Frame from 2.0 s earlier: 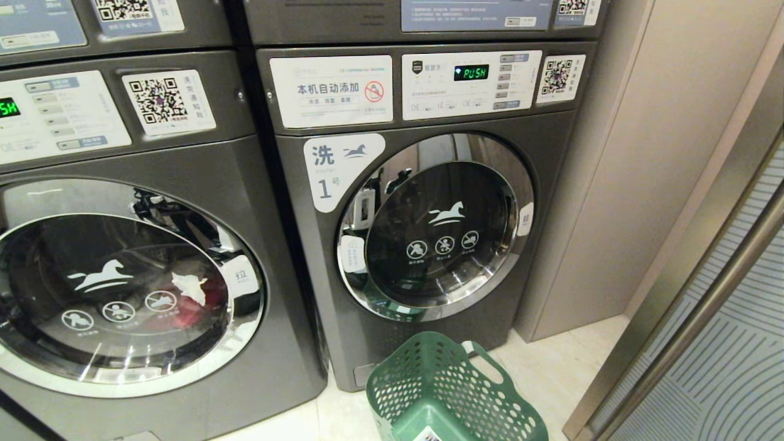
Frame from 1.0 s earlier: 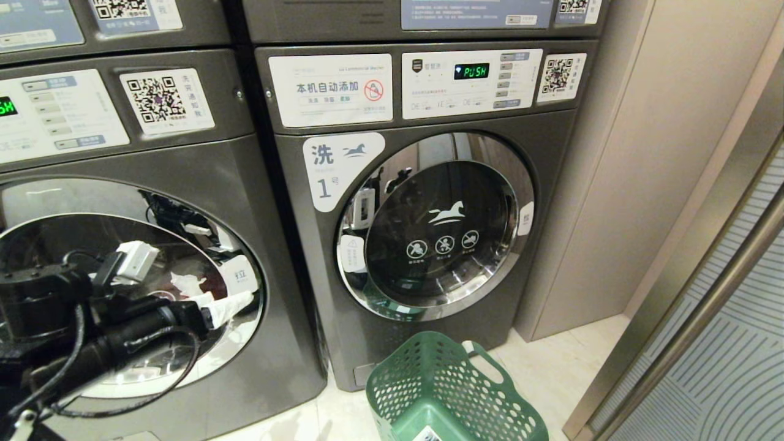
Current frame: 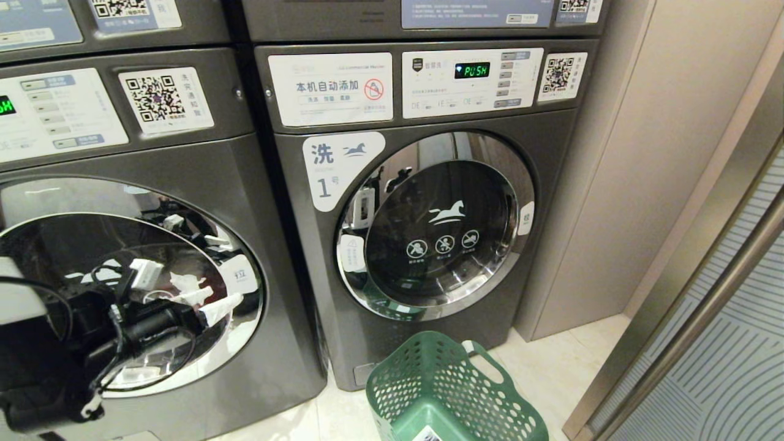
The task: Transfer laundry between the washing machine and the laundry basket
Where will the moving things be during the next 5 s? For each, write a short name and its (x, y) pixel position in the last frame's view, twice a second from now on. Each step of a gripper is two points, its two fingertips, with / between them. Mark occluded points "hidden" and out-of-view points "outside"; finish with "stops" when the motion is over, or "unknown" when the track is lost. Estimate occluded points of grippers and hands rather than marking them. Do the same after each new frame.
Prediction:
robot's left gripper: (211, 294)/(241, 302) (208, 287)/(242, 295) (220, 276)/(252, 283) (231, 275)/(262, 282) (239, 275)/(267, 282) (253, 278)/(275, 289) (263, 286)/(280, 302) (267, 298)/(277, 317) (216, 301)/(229, 316) (143, 307)/(159, 322) (6, 299)/(38, 316)

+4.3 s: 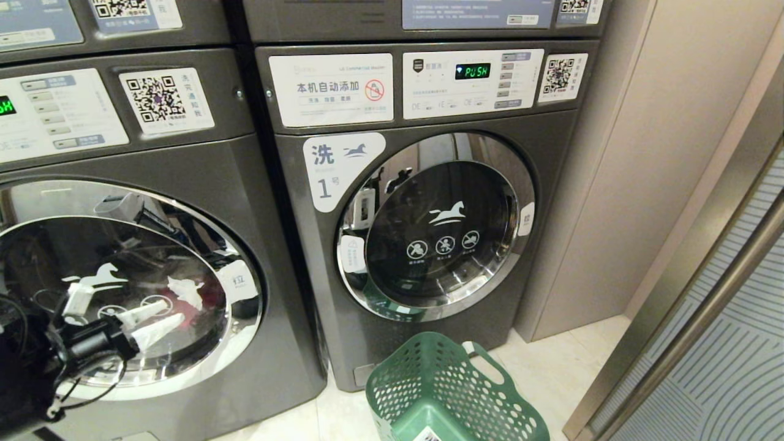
round glass washer door: (114, 293) (114, 293) (114, 293) (114, 293) (114, 293) (114, 293) (114, 293) (110, 294) (101, 301) (79, 329) (53, 363)
robot's left gripper: (166, 308)/(182, 323) (58, 296)/(82, 315) (23, 300)/(58, 325) (171, 286)/(191, 307) (203, 295)/(229, 309) (219, 288)/(245, 302) (227, 289)/(253, 303) (236, 293)/(255, 311) (110, 309)/(142, 319) outside outside

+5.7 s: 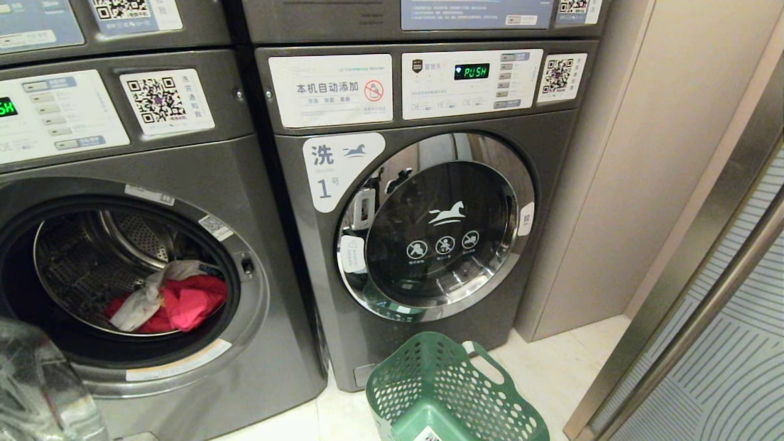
round glass washer door: (18, 407) (2, 414) (2, 416) (0, 419) hidden hidden hidden hidden hidden hidden hidden
robot's left gripper: outside outside outside outside outside outside outside (51, 401)/(55, 401) outside outside outside

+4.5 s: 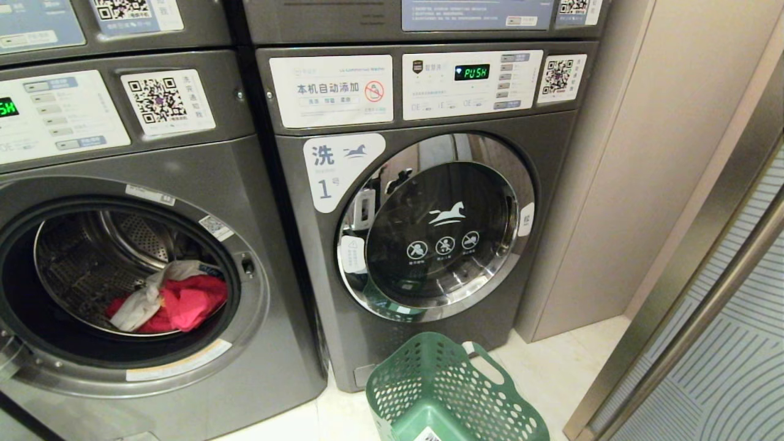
round glass washer door: hidden hidden (4, 419) (8, 420) (11, 416) (43, 373) (86, 322) (104, 316) (112, 315) (148, 316) (157, 313)
red garment: (175, 304) (181, 304) (211, 306) (240, 306) (256, 305) (314, 295) (382, 283) (394, 283) (400, 282) (427, 282) (440, 278)
light grey garment: (151, 295) (156, 296) (185, 298) (214, 299) (229, 298) (287, 284) (356, 267) (368, 267) (373, 267) (400, 266) (410, 263)
mustard yellow garment: (160, 303) (167, 303) (198, 303) (231, 305) (247, 304) (304, 292) (372, 278) (384, 277) (390, 277) (417, 277) (428, 273)

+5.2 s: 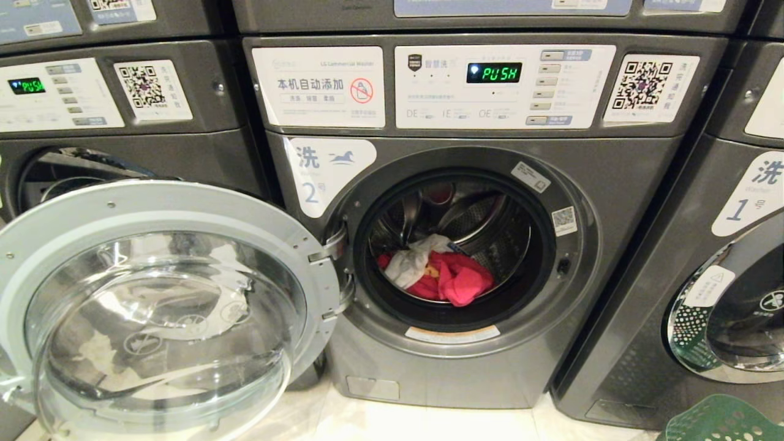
round glass washer door: (158, 311) (139, 307) (122, 299) (102, 294) (89, 294) (81, 294) stops
red garment: (443, 277) (443, 258) (446, 240) (449, 221) (451, 209) (452, 202) stops
light grey garment: (413, 261) (413, 241) (414, 221) (414, 200) (415, 186) (416, 178) stops
mustard yellow garment: (431, 271) (432, 252) (435, 234) (437, 214) (439, 202) (441, 194) stops
robot's right gripper: outside outside outside outside outside outside outside (767, 440)/(770, 438) (647, 335)/(649, 333) (564, 333)/(565, 331) (494, 304)/(496, 303)

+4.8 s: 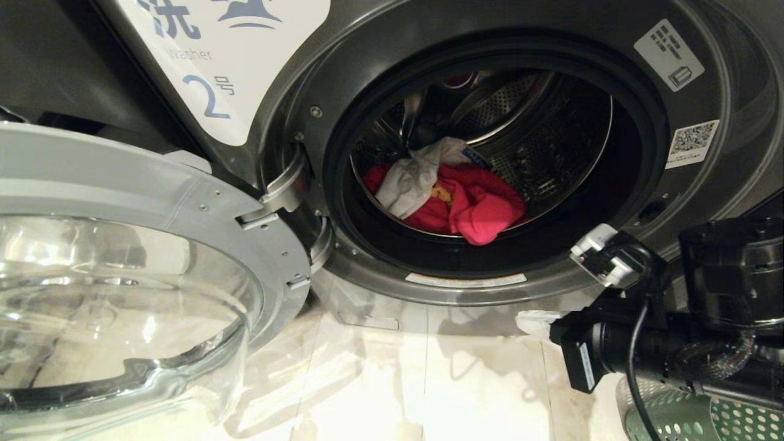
red garment: (452, 202) (452, 202) (452, 202) (452, 202) (452, 202) (452, 202) (452, 202) (452, 202) (450, 203) (503, 233) (556, 263)
robot's right gripper: (519, 315)/(521, 314) (472, 253)/(474, 252) (456, 223)/(458, 223) (446, 212)/(468, 211) (434, 185)/(472, 181) (447, 193)/(492, 184) (448, 214)/(493, 203) (458, 216)/(479, 211) (468, 204)/(472, 203) (476, 228)/(481, 227) (570, 255)/(577, 253)

